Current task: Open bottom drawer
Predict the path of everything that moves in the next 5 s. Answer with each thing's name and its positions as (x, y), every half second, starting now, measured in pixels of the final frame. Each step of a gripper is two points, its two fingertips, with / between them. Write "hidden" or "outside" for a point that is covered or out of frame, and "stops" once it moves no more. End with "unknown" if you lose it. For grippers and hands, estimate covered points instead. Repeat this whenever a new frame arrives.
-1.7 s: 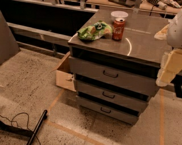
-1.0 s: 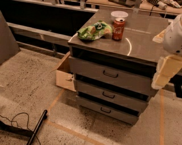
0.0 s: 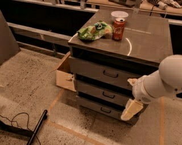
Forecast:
white robot gripper with yellow fingers: (128, 80)/(123, 119) (122, 86)/(116, 121) (122, 93)/(116, 125) (124, 100)/(118, 130) (127, 106)/(121, 135) (125, 111)/(120, 138) (126, 114)/(119, 139) (124, 114)/(119, 139) (121, 114)/(118, 138) (119, 113)/(116, 137) (120, 111)/(115, 134)

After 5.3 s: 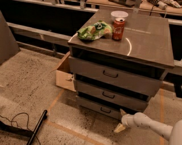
gray drawer with black handle: (107, 110) (107, 110) (107, 110) (107, 110) (107, 111) (106, 112) (105, 114) stops
white robot gripper with yellow fingers: (120, 109)/(115, 131) (120, 107)/(114, 129) (119, 107)/(114, 128) (119, 107)/(114, 126) (118, 109)/(114, 121) (116, 112)/(114, 119) (115, 117)/(113, 122) (115, 118)/(114, 124) (115, 120)/(114, 125) (116, 119)/(114, 128) (115, 122)/(114, 125)

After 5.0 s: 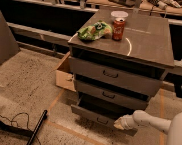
gray drawer with black handle: (104, 115) (104, 115) (104, 115) (104, 115) (104, 115) (104, 115) (104, 115) (104, 116) (103, 118) (102, 119) (101, 121)
white robot gripper with yellow fingers: (115, 122)/(114, 125) (114, 119)/(114, 121) (114, 118)/(114, 119) (114, 117)/(114, 118) (114, 115)/(113, 117) (113, 115)/(113, 116) (112, 115)/(111, 117) (111, 117)/(111, 119) (111, 121)/(111, 123) (111, 127)/(111, 129) (110, 133)/(110, 135)

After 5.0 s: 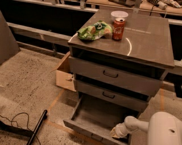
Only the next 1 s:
white robot gripper with yellow fingers: (110, 133)/(110, 135) (110, 138)/(109, 140) (110, 137)/(110, 139)

